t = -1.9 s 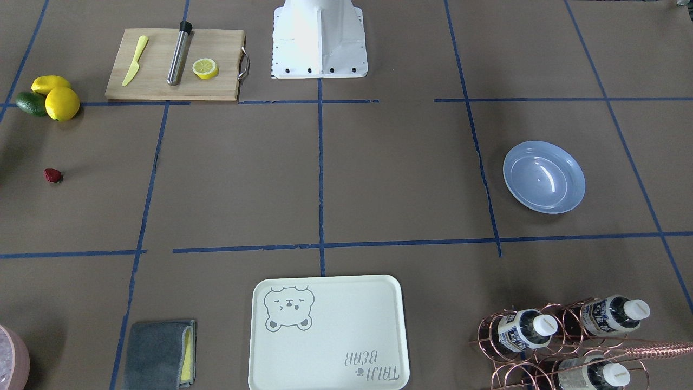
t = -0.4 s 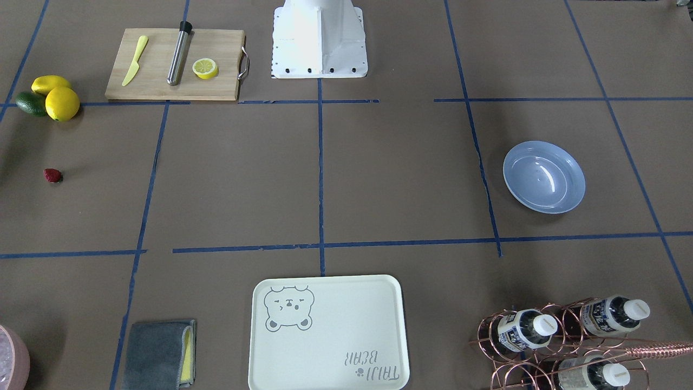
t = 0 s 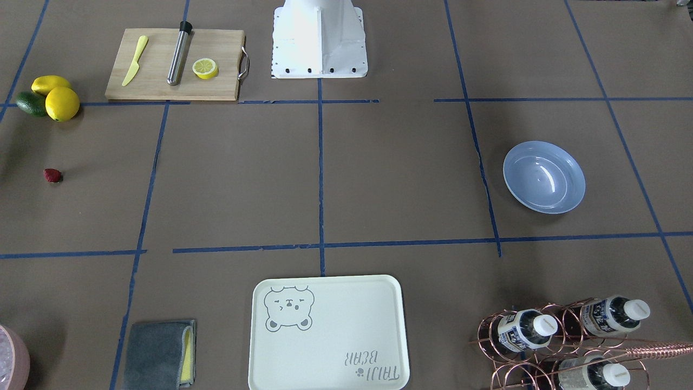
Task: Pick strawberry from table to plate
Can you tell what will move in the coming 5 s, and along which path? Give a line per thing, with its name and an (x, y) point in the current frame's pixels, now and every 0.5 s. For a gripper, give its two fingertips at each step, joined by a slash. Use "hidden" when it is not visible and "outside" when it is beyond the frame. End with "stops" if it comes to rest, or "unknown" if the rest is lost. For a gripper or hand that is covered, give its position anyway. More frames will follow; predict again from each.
blue plate: (544, 177) (544, 177) (543, 176) (537, 174) (531, 171) (483, 172) (400, 175) (345, 172) (325, 169) stops
robot's left gripper: outside (661, 188)/(624, 175) (610, 190)/(589, 183) (594, 187)/(574, 180) (579, 184)/(577, 183) (548, 179)/(547, 178) (454, 190)/(453, 190) (380, 184)/(378, 183) (365, 176)/(364, 175) (363, 175)/(361, 174) (373, 179)/(353, 172)

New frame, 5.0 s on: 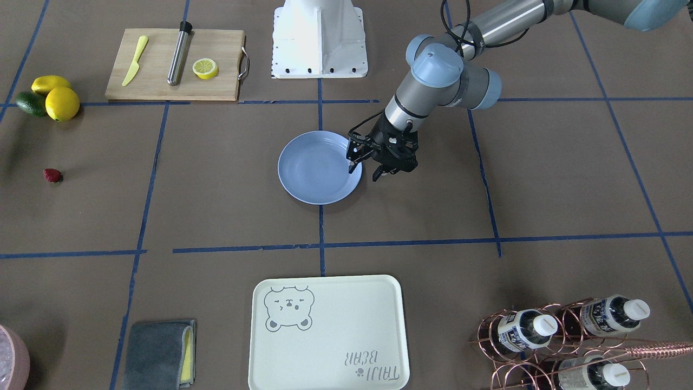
red strawberry: (53, 175) (53, 175) (53, 175) (53, 175) (53, 175) (53, 175) (61, 179) (80, 187) (150, 184) (273, 171) (312, 166)
robot's left gripper: (374, 179)/(354, 172) (468, 194)/(427, 180) (666, 197)/(617, 184) outside outside stops
robot's right gripper: outside outside (18, 172)/outside (68, 162)/(27, 180) (58, 165)/(16, 178) (61, 171)/(24, 183) (69, 174)/(37, 185) (68, 179)/(54, 184) (158, 207)/(144, 210) (288, 182)/(274, 183) (326, 168)/(313, 169)

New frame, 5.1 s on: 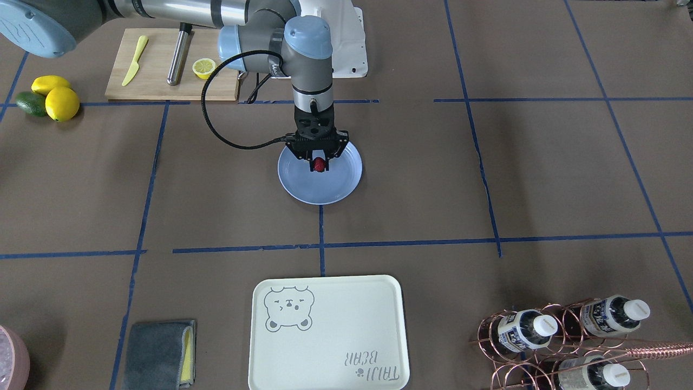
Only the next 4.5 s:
robot's right gripper: (327, 170)/(314, 171) (327, 171)/(314, 172) (334, 168)/(313, 169) (325, 170)/(285, 175) (164, 192)/(113, 206) outside outside outside stops

